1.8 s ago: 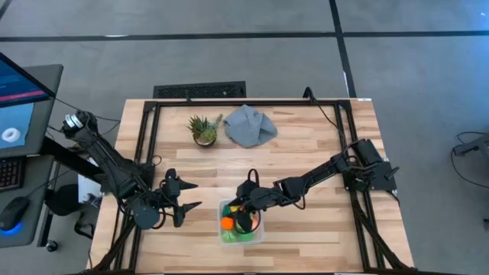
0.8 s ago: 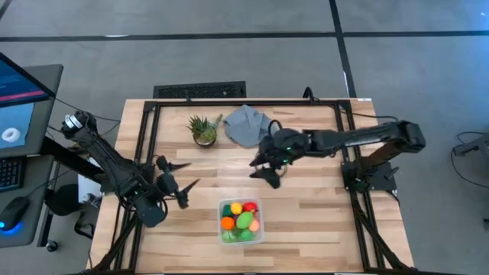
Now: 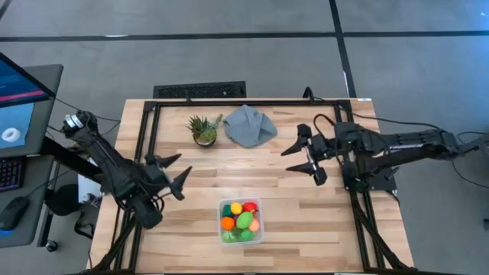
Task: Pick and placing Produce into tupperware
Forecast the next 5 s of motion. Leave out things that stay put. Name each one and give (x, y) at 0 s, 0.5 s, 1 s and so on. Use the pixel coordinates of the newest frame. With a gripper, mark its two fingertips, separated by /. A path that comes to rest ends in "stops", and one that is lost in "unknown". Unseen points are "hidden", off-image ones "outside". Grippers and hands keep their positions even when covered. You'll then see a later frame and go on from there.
robot's left gripper: (181, 153)/(191, 165) (196, 173)/(203, 191) (220, 174)/(217, 194) (199, 136)/(201, 154) (187, 136)/(189, 152) (183, 137)/(186, 151) (184, 139)/(188, 153) (185, 143)/(187, 158) (188, 145)/(191, 159) (184, 139)/(190, 153) (184, 139)/(190, 153)
robot's right gripper: (286, 170)/(281, 156) (288, 168)/(283, 154) (305, 177)/(295, 163) (313, 162)/(305, 148) (321, 169)/(313, 155) (317, 167)/(310, 155) (312, 176)/(305, 164) (315, 177)/(308, 166) (313, 182)/(306, 171) (308, 183)/(303, 173) (308, 183)/(303, 173)

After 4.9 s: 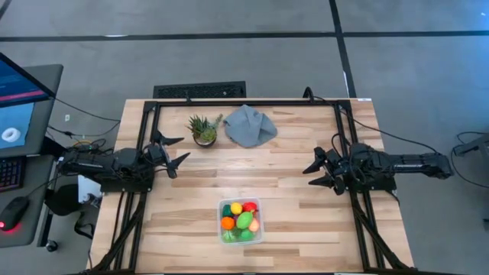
robot's right gripper: (308, 183)/(303, 173) (308, 183)/(303, 173) (308, 183)/(303, 173) (308, 183)/(303, 173) (308, 180)/(303, 168) (302, 171)/(301, 159) stops

